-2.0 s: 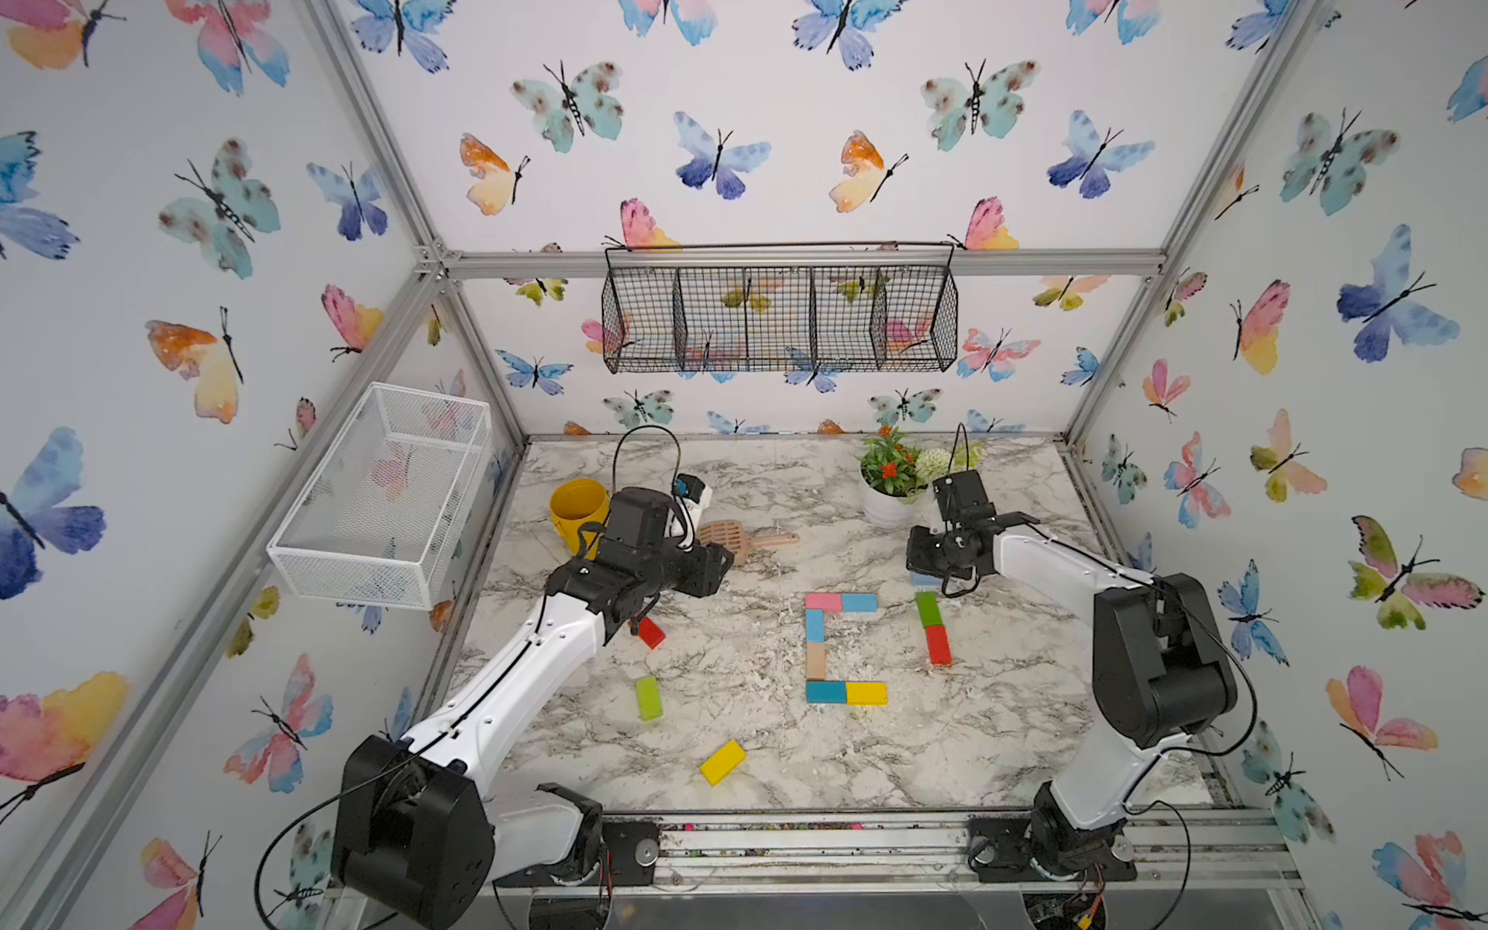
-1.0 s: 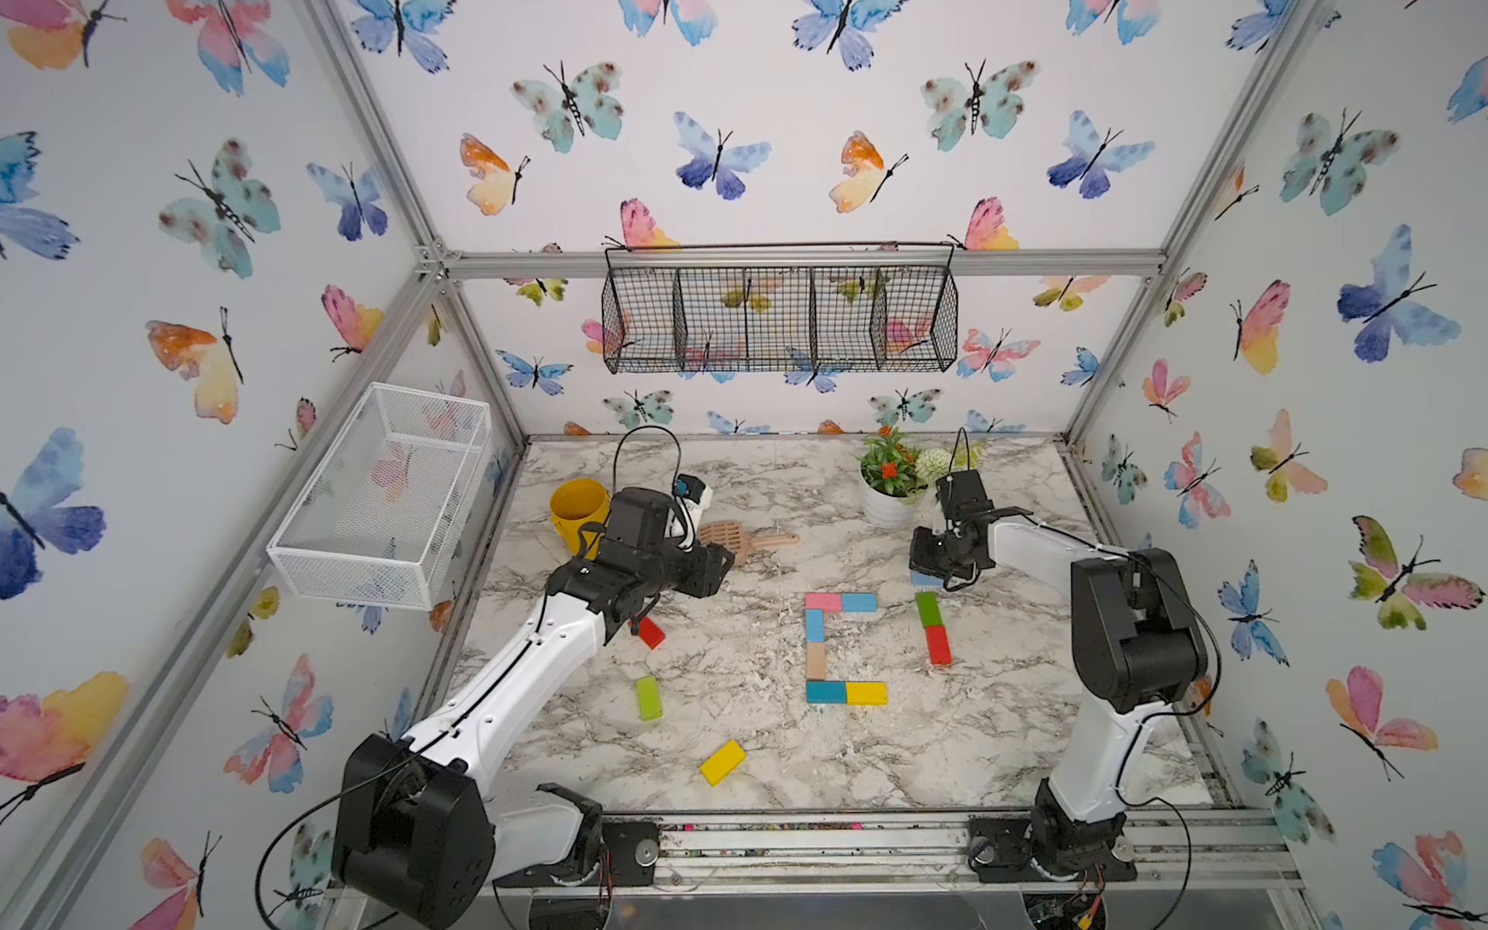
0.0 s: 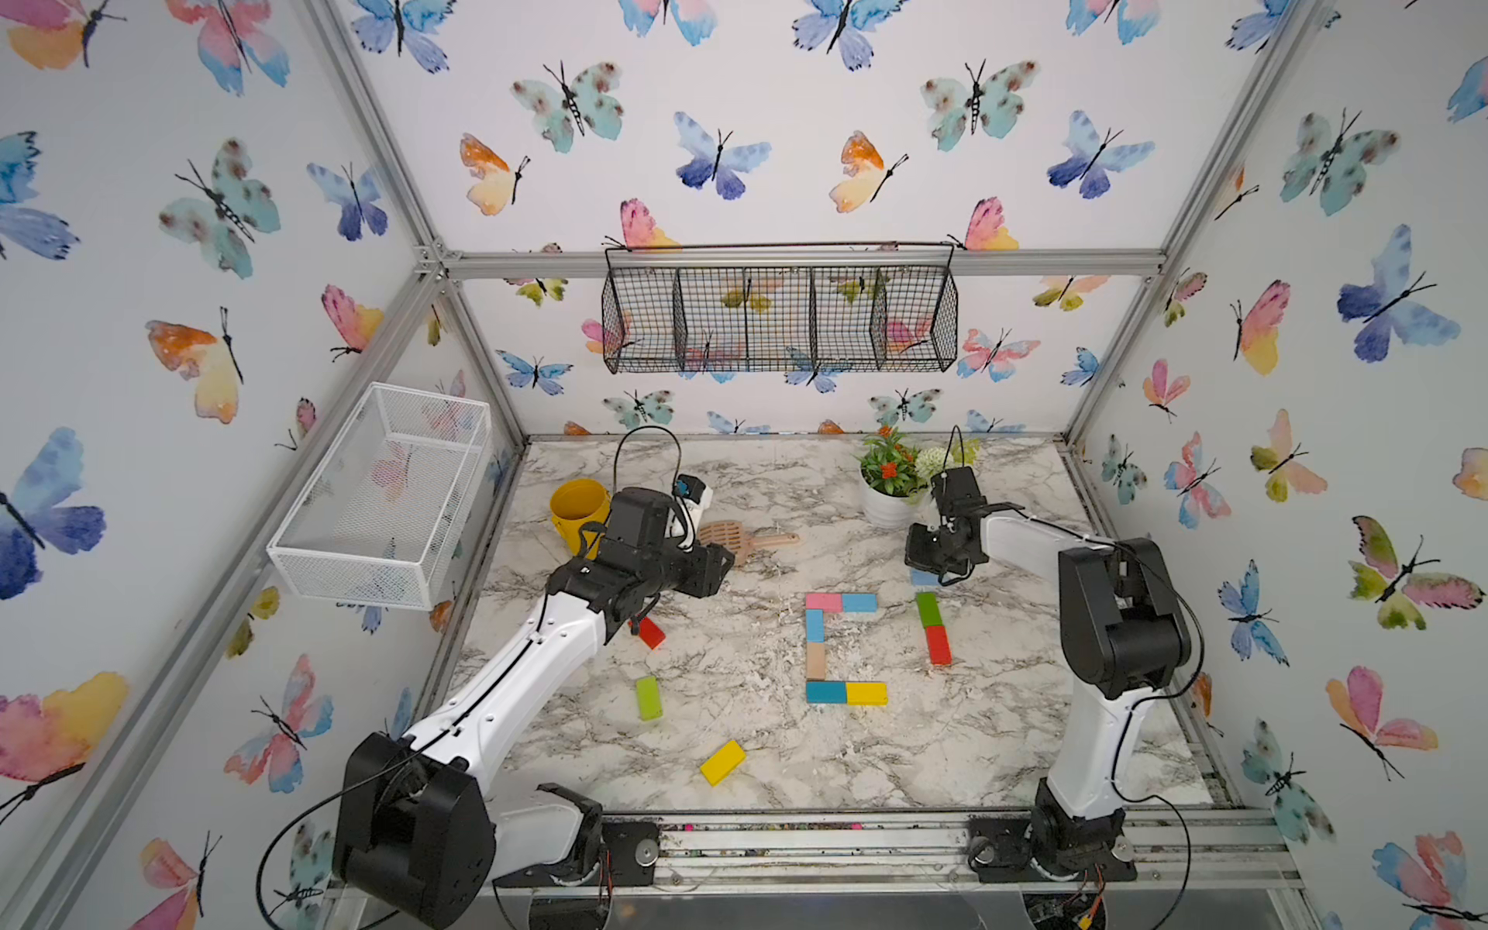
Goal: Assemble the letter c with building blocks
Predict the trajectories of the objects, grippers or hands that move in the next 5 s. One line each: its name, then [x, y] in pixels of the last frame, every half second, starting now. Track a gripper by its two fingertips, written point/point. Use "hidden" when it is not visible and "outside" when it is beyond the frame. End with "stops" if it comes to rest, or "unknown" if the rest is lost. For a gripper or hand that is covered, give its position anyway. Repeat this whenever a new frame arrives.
left gripper: [735, 556]/[718, 586] [735, 556]/[718, 586] [735, 556]/[718, 586] [735, 556]/[718, 586] [735, 556]/[716, 586] [734, 556]/[716, 586] [733, 556]/[716, 586] [732, 556]/[716, 586] [732, 556]/[716, 586] [731, 558]/[715, 588] [714, 578]/[703, 604]
right gripper: [911, 565]/[918, 570] [914, 570]/[921, 574] [932, 563]/[939, 567] [942, 556]/[949, 560] [935, 567]/[942, 574] [933, 569]/[940, 576] [930, 572]/[937, 579] [930, 572]/[937, 579] [934, 568]/[941, 575] [930, 561]/[935, 568] [899, 568]/[903, 575]

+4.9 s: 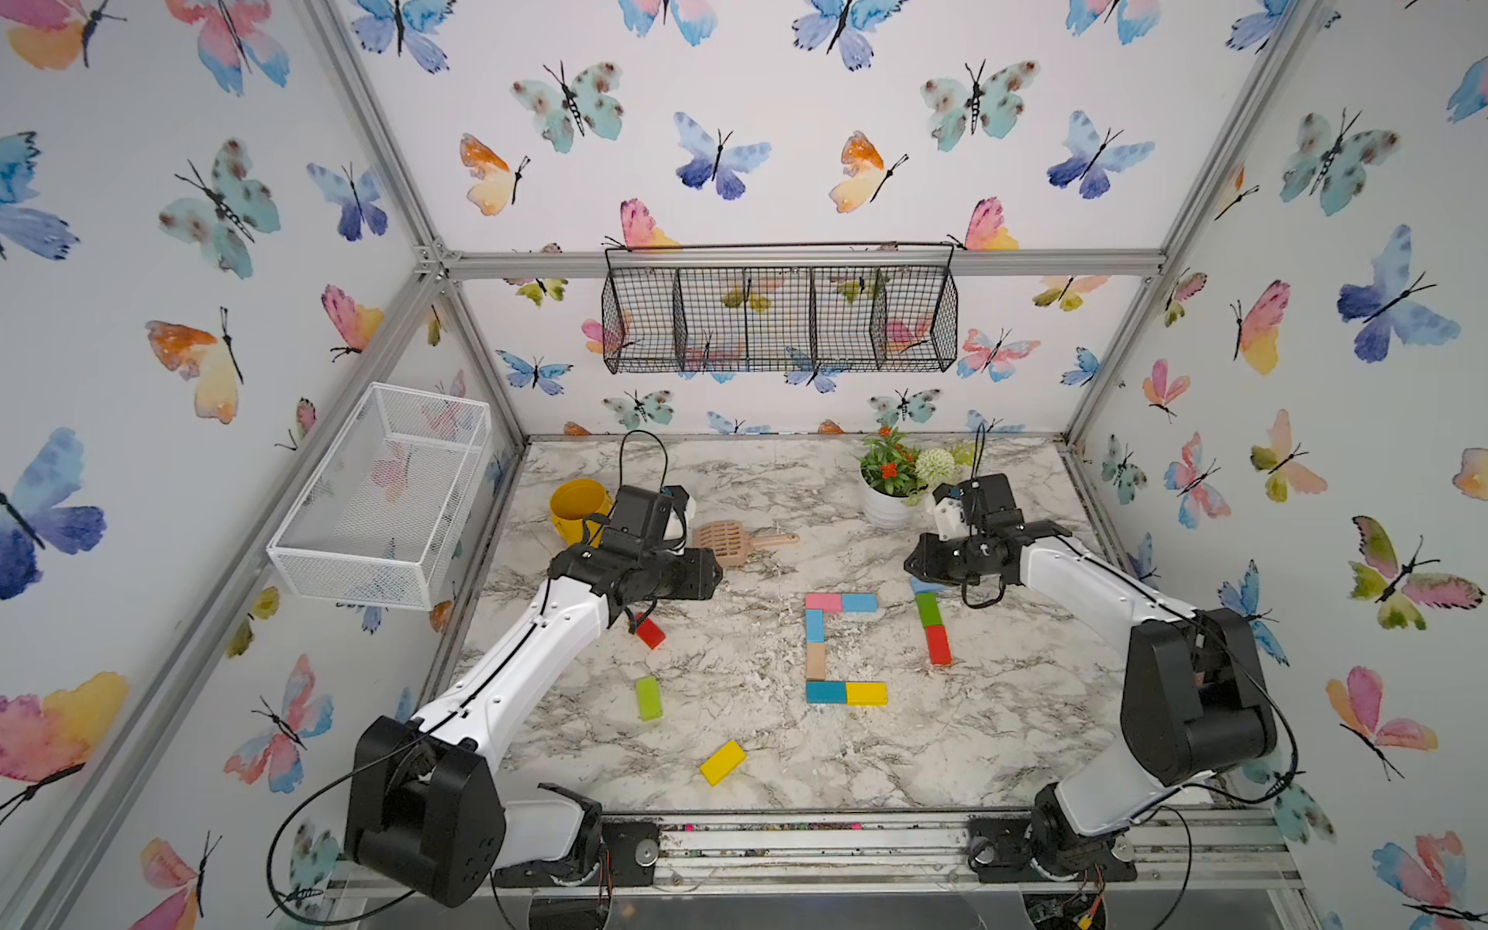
red block: [649, 630] hidden [649, 630] [649, 630] [649, 630] [649, 630] hidden [760, 593] [823, 618] [917, 654] [951, 681]
left gripper: [723, 570]/[709, 595] [679, 609]/[679, 637] [663, 613]/[670, 635] [656, 616]/[655, 640] [654, 620]/[643, 643] [656, 622]/[642, 640] [668, 608]/[661, 625] [731, 592]/[726, 611] [833, 612]/[824, 631] [925, 647]/[918, 667] [956, 672]/[951, 693]
right gripper: [904, 563]/[909, 570] [877, 588]/[881, 595] [875, 597]/[879, 604] [877, 600]/[881, 607] [880, 598]/[885, 604] [883, 594]/[887, 601] [884, 593]/[888, 600] [909, 583]/[913, 590] [949, 571]/[954, 578] [974, 567]/[978, 574] [995, 569]/[1000, 576]

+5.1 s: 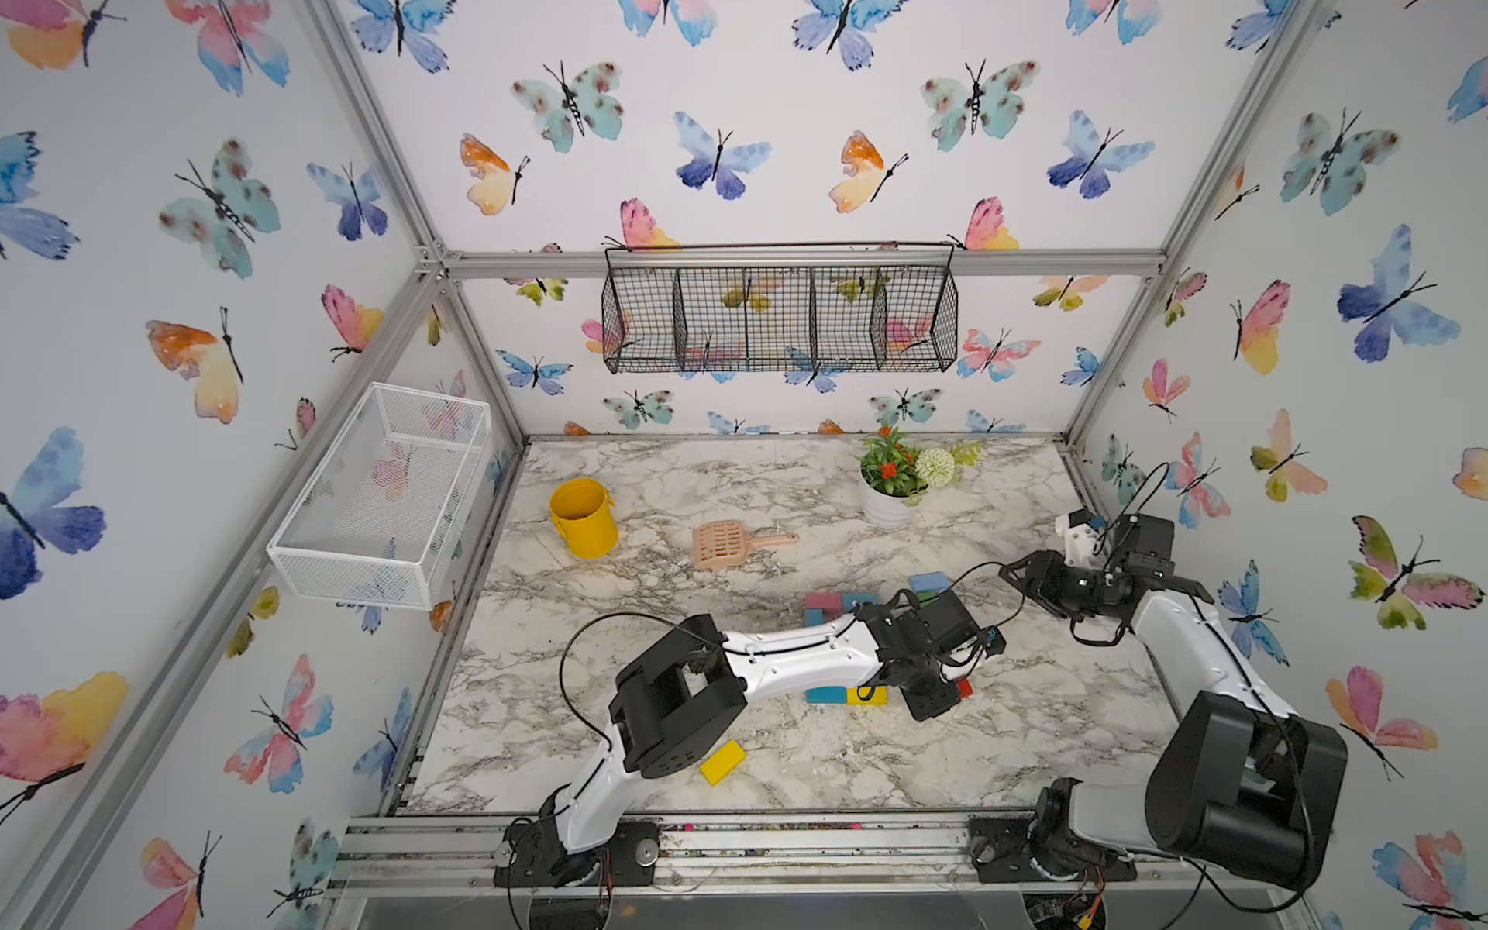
left gripper: [960, 677]/[956, 697] [972, 677]/[970, 697] [979, 677]/[976, 700] [936, 632]/[925, 657] [893, 587]/[874, 615] [844, 551]/[820, 581] [776, 549]/[757, 581] [759, 549]/[740, 581] stops
right gripper: [1000, 570]/[1004, 577] [1000, 572]/[1004, 579] [1004, 574]/[1009, 581] [989, 588]/[993, 595] [973, 601]/[977, 608] [959, 620]/[963, 627] [952, 661]/[957, 668] [953, 699]/[959, 706] [955, 705]/[962, 710] [953, 697]/[960, 702] [951, 688]/[958, 693]

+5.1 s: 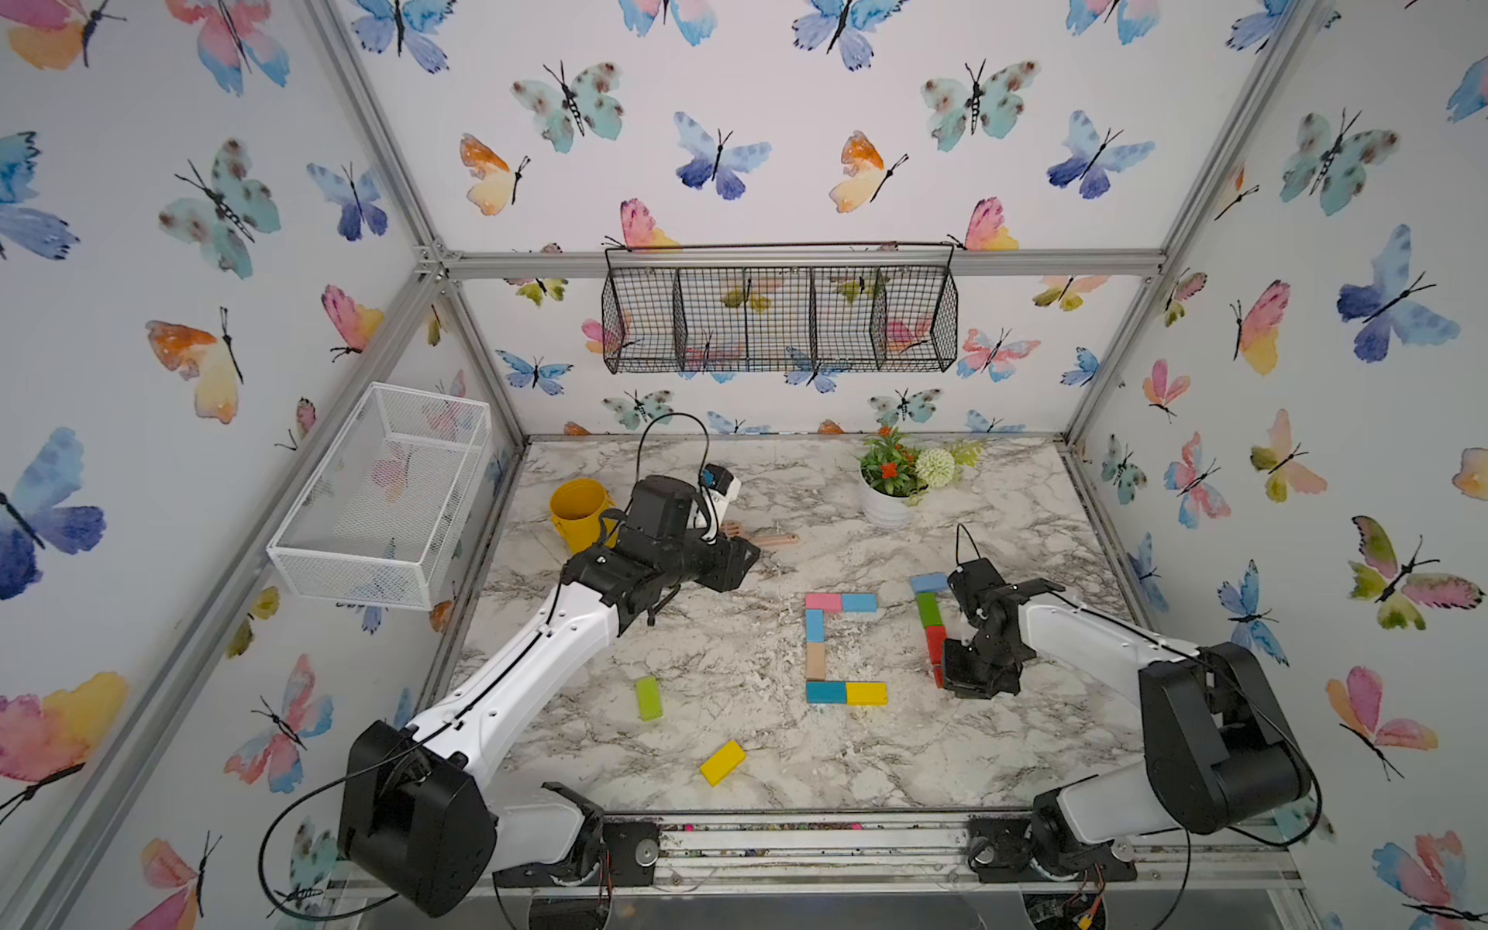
right gripper: [951, 686]/[958, 691] [949, 684]/[956, 688] [949, 684]/[956, 688] [935, 634]/[942, 640] [935, 596]/[942, 603] [939, 571]/[946, 578] [923, 565]/[930, 572] stops

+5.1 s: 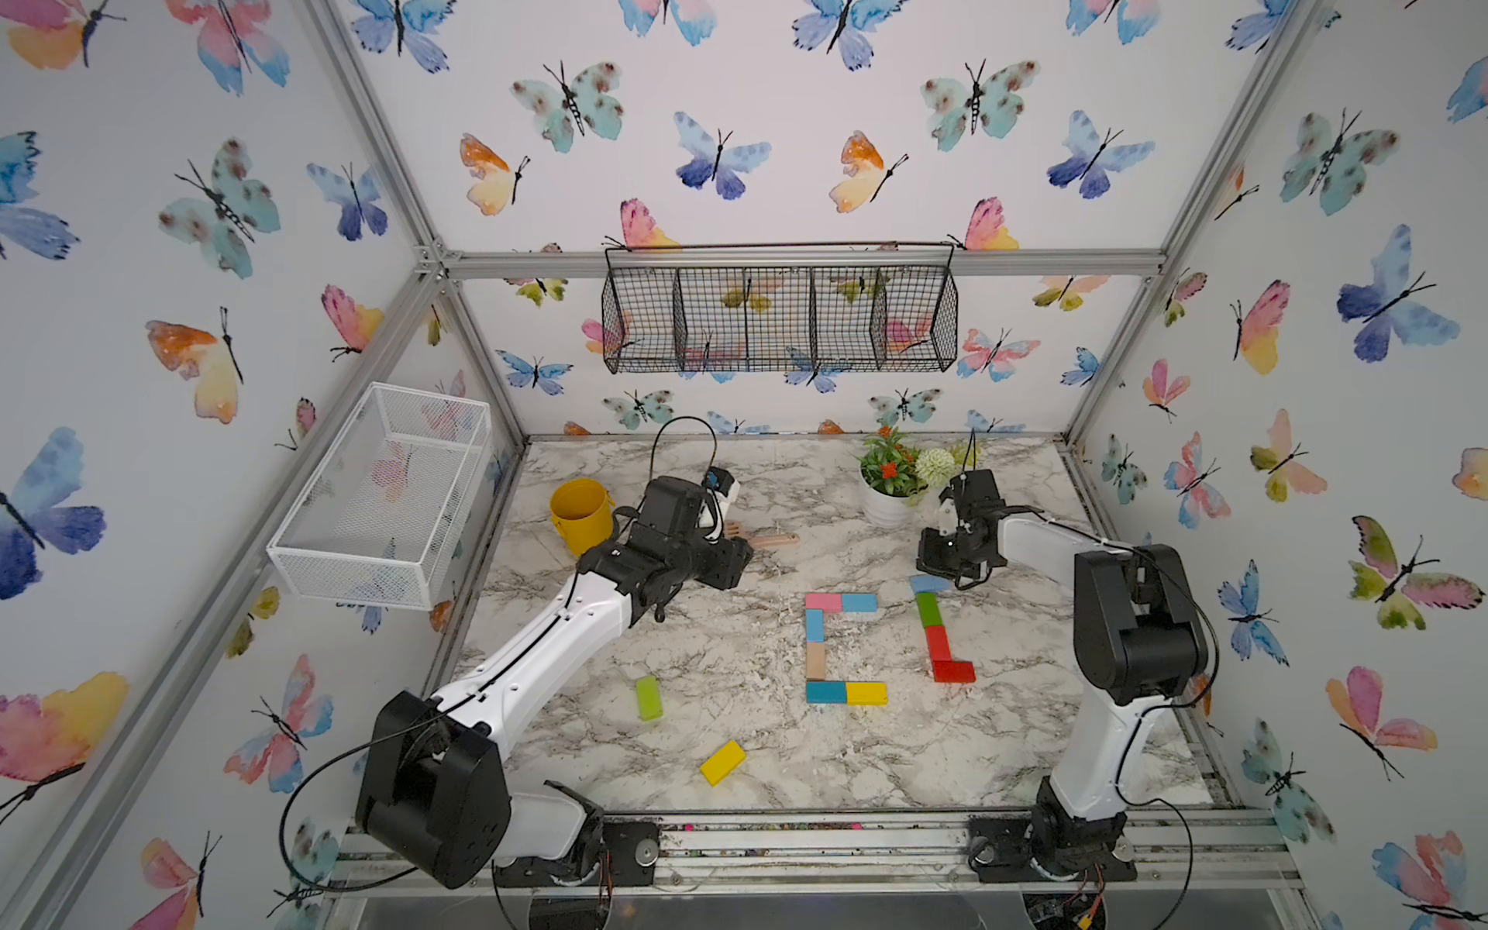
left gripper: [751, 549]/[735, 581] [751, 549]/[735, 581] [751, 549]/[735, 581] [755, 551]/[737, 583] [754, 590]/[739, 619] [756, 656]/[742, 686] [754, 721]/[739, 751] [734, 739]/[737, 765] [717, 752]/[741, 774] stops
right gripper: [918, 567]/[925, 572] [921, 570]/[928, 574] [921, 571]/[928, 576] [924, 548]/[931, 556] [916, 571]/[923, 581] [910, 582]/[916, 594] stops

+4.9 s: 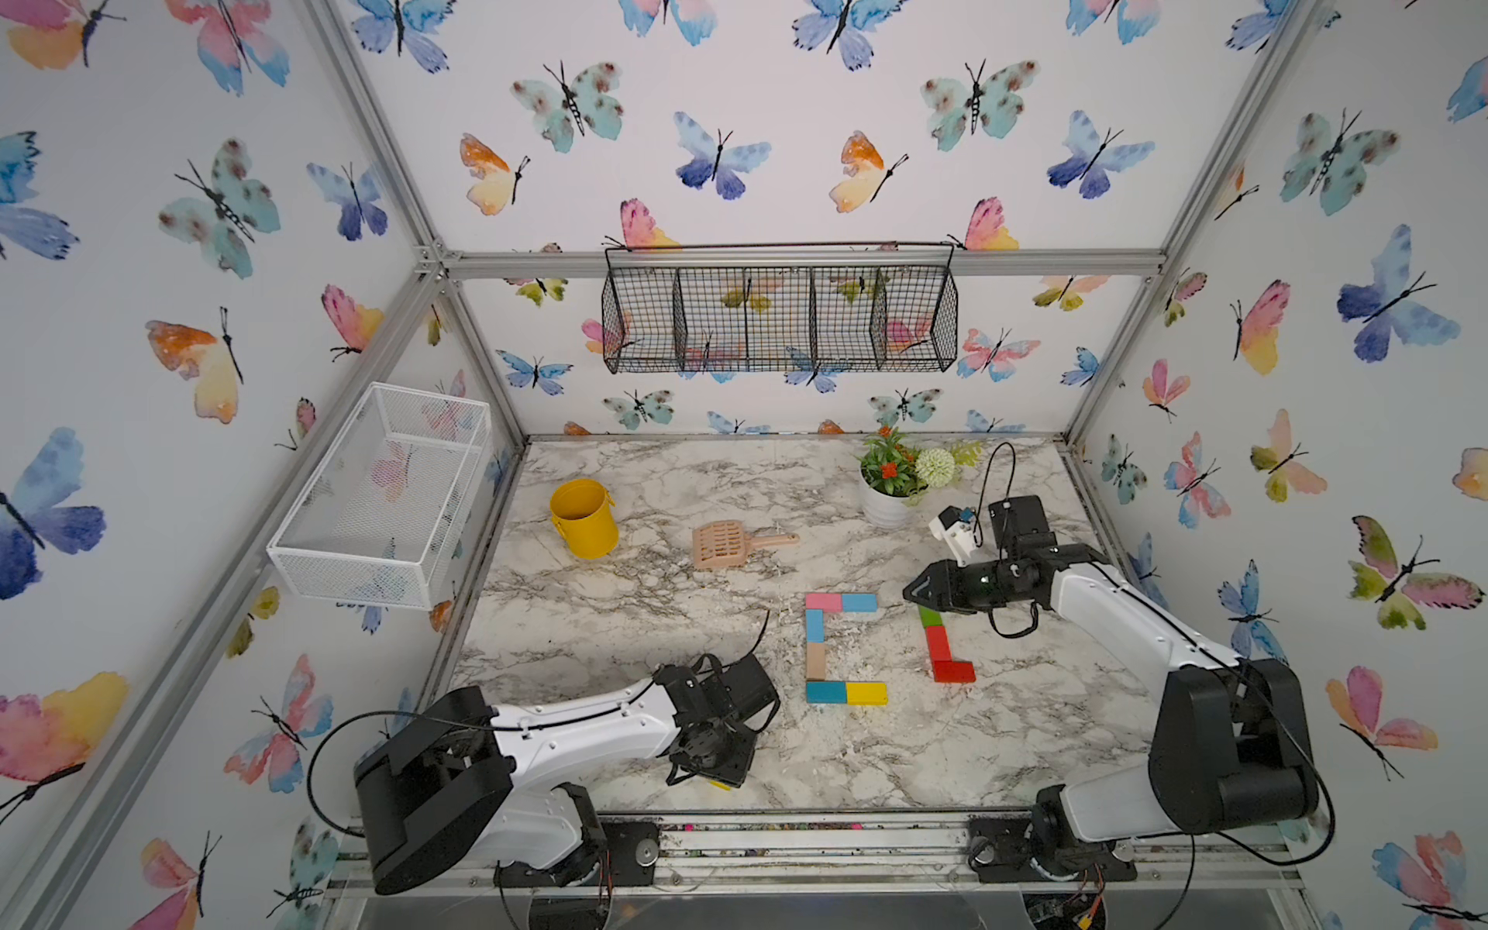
yellow block: [725, 770] [725, 770] [732, 760] hidden [819, 585] [845, 583] [853, 581] [854, 580] [873, 568] [953, 556] [981, 565]
left gripper: [714, 763]/[737, 774] [714, 763]/[737, 774] [739, 705]/[758, 716] [774, 620]/[790, 633] [808, 584]/[823, 598] [831, 584]/[845, 598] [839, 583]/[853, 598] [832, 575]/[854, 599] [795, 516]/[825, 548] stops
right gripper: [904, 588]/[909, 600] [902, 588]/[907, 600] [894, 587]/[900, 599] [886, 584]/[893, 597] [879, 579]/[887, 594] [867, 576]/[876, 593] [856, 575]/[865, 593] [857, 578]/[864, 589] [880, 562]/[887, 573] [957, 551]/[964, 562] [983, 558]/[990, 570]

